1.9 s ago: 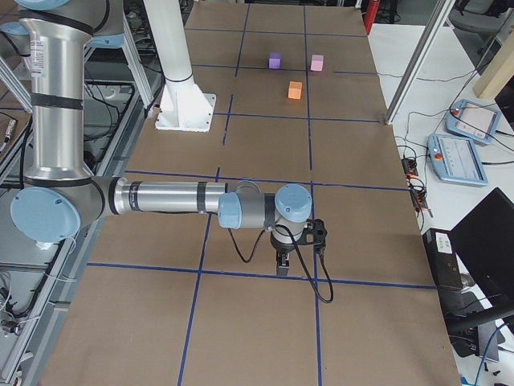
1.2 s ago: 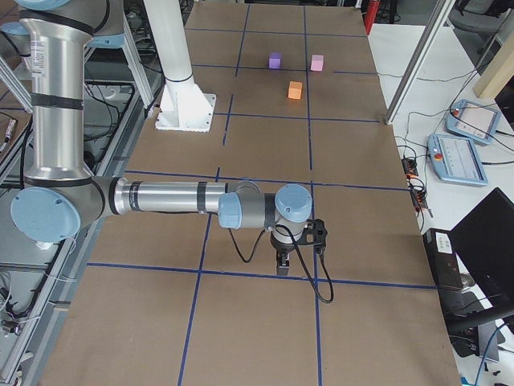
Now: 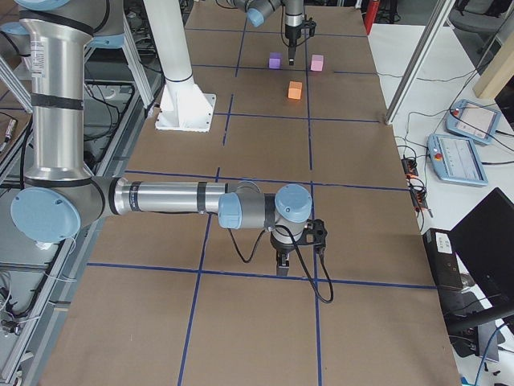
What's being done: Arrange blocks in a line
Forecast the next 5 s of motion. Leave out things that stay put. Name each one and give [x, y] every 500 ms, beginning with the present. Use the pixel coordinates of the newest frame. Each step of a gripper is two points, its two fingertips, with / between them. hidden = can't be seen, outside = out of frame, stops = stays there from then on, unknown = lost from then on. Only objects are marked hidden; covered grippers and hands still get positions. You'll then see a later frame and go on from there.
orange block: [295, 90] [295, 90] [295, 90] [295, 90] [295, 90] [295, 81] [296, 67] [297, 56] stops
right gripper: [291, 65]/[292, 60] [293, 77]/[294, 70] [295, 87]/[295, 81] [295, 92]/[295, 84] [295, 95]/[295, 87] [295, 86]/[295, 79] [296, 72]/[296, 66] [297, 61]/[297, 54] stops

